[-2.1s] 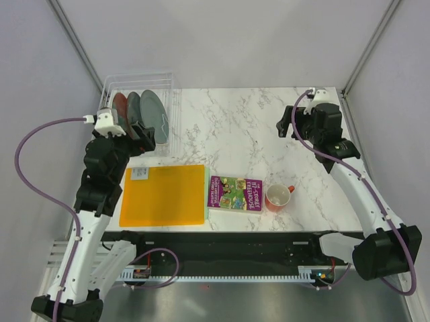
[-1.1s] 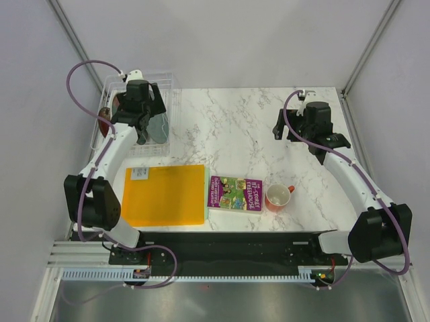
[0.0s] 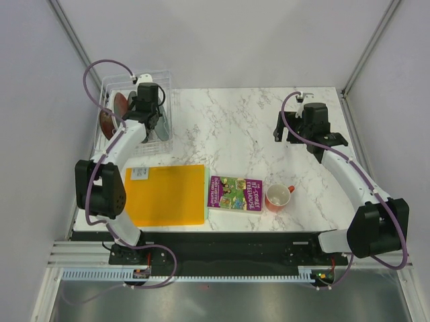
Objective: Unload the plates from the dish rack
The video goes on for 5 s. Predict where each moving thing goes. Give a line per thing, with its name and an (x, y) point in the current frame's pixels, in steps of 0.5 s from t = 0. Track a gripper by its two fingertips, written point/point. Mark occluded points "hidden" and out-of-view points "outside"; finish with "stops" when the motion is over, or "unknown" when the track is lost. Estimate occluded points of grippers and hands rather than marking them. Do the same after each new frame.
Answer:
grey-green plate: (157, 114) (151, 98) (186, 107) (222, 116) (232, 121) (236, 122) (241, 122) (248, 114) (253, 110) (255, 112) (256, 113)
robot's left gripper: (149, 111)/(149, 111) (141, 91)/(141, 91) (161, 90)/(161, 90) (209, 109)/(209, 109) (216, 119)/(216, 119) (221, 119)/(221, 119) (223, 119)/(225, 118) (193, 118)/(207, 116) (156, 116)/(177, 115) (149, 125)/(171, 124) (136, 122)/(160, 118)
robot's right gripper: (274, 133)/(296, 133) (275, 134)/(296, 134) (275, 133)/(297, 133) (278, 132)/(300, 133) (264, 127)/(281, 131) (258, 121)/(263, 127) (260, 122)/(260, 122) (270, 103)/(270, 103) (269, 112)/(269, 112) (268, 109)/(279, 117) (282, 117)/(299, 125)

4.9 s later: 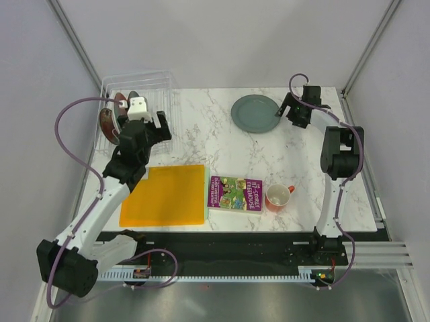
dark blue glossy plate: (138, 117) (138, 117) (138, 117) (139, 111) (142, 104) (160, 93) (209, 122) (222, 119) (239, 115) (256, 111) (256, 110)
robot's left gripper: (141, 124)/(165, 121) (127, 111)/(149, 106) (123, 111)/(141, 107) (130, 112)/(130, 112) (133, 100)/(133, 100) (141, 86)/(141, 86) (191, 119)/(191, 119) (202, 116)/(202, 115) (192, 120)/(205, 116) (151, 123)/(171, 120) (138, 130)/(160, 127)
robot's right gripper: (277, 115)/(293, 123) (280, 106)/(300, 111) (281, 118)/(301, 123) (280, 122)/(300, 127) (281, 121)/(301, 126) (271, 122)/(290, 125) (245, 116)/(257, 118) (237, 121)/(242, 122) (243, 121)/(243, 121) (272, 113)/(272, 113) (268, 111)/(268, 111)

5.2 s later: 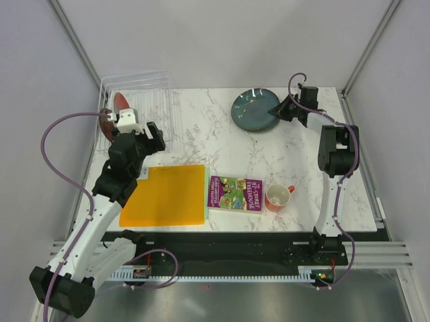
red plate with teal flower: (123, 117) (123, 117) (123, 117) (123, 117) (123, 117) hidden hidden hidden hidden (136, 90) (192, 122)
robot's left gripper: (138, 134)/(160, 131) (139, 136)/(160, 132) (139, 137)/(161, 134) (140, 139)/(161, 136) (115, 129)/(139, 122) (94, 112)/(117, 105) (98, 117)/(119, 112) (113, 114)/(113, 114) (111, 108)/(111, 108) (113, 87)/(113, 87) (174, 133)/(174, 133)
robot's right gripper: (271, 112)/(271, 113) (266, 107)/(278, 115) (261, 115)/(279, 118) (264, 121)/(283, 122) (271, 119)/(292, 120) (273, 128)/(295, 129) (272, 126)/(294, 127) (272, 127)/(294, 128) (272, 127)/(294, 128) (265, 123)/(285, 124) (236, 129)/(251, 128)

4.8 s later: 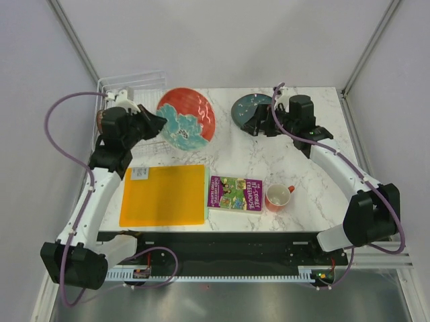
red plate with teal flower: (185, 119) (205, 128) (214, 135) (238, 126) (253, 109) (257, 103) (260, 105) (262, 109) stops
robot's left gripper: (164, 118)/(164, 118) (183, 125)/(183, 125) (192, 137)/(192, 137) (166, 133)/(183, 127) (155, 143)/(177, 142) (148, 143)/(171, 143) (149, 144)/(172, 143) (150, 145)/(173, 145) (150, 146)/(173, 146) (150, 147)/(173, 147) (119, 135)/(144, 131)
robot's right gripper: (242, 127)/(258, 126) (226, 132)/(240, 131) (228, 135)/(229, 135) (249, 128)/(250, 128) (268, 109)/(269, 109) (269, 104)/(270, 104) (270, 105)/(274, 107) (266, 107)/(279, 114) (267, 113)/(285, 115) (265, 117)/(284, 118) (272, 118)/(292, 119)

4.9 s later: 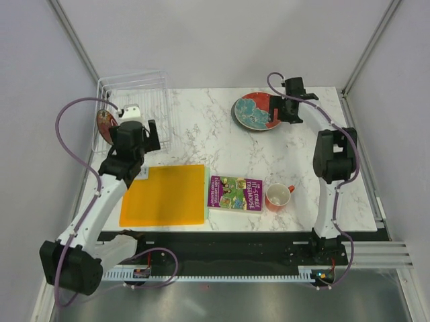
small dark red floral plate: (107, 127) hidden (110, 128) (110, 128) (110, 128) (110, 127) (112, 127) hidden (124, 89) (177, 114) (197, 124)
robot's left gripper: (126, 141)/(151, 137) (88, 127)/(111, 119) (92, 132)/(113, 123) (97, 132)/(115, 123) (94, 129)/(110, 121) (97, 129)/(109, 123) (102, 127)/(103, 126) (99, 116)/(100, 116) (115, 92)/(117, 91) (181, 127)/(182, 126) (189, 124)/(190, 124)
robot's right gripper: (270, 121)/(290, 122) (277, 106)/(299, 107) (271, 112)/(291, 113) (269, 113)/(289, 114) (267, 115)/(286, 116) (266, 117)/(285, 118) (265, 117)/(283, 119) (265, 117)/(283, 119) (252, 117)/(268, 118) (215, 123)/(227, 121) (212, 130)/(212, 130)

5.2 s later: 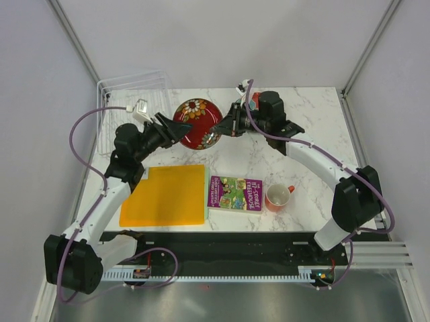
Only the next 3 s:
small dark red floral plate: (198, 124) (255, 89) (263, 92) (260, 104) (259, 107) stops
robot's left gripper: (185, 128)/(192, 125) (155, 139)/(173, 133) (150, 144)/(171, 140) (151, 145)/(171, 141) (151, 148)/(172, 144) (147, 149)/(169, 146) (136, 145)/(159, 142)
robot's right gripper: (213, 129)/(213, 129) (270, 93)/(270, 93) (269, 110)/(269, 110) (268, 112)/(268, 113) (264, 112)/(270, 116) (270, 108)/(287, 114) (272, 138)/(296, 135)

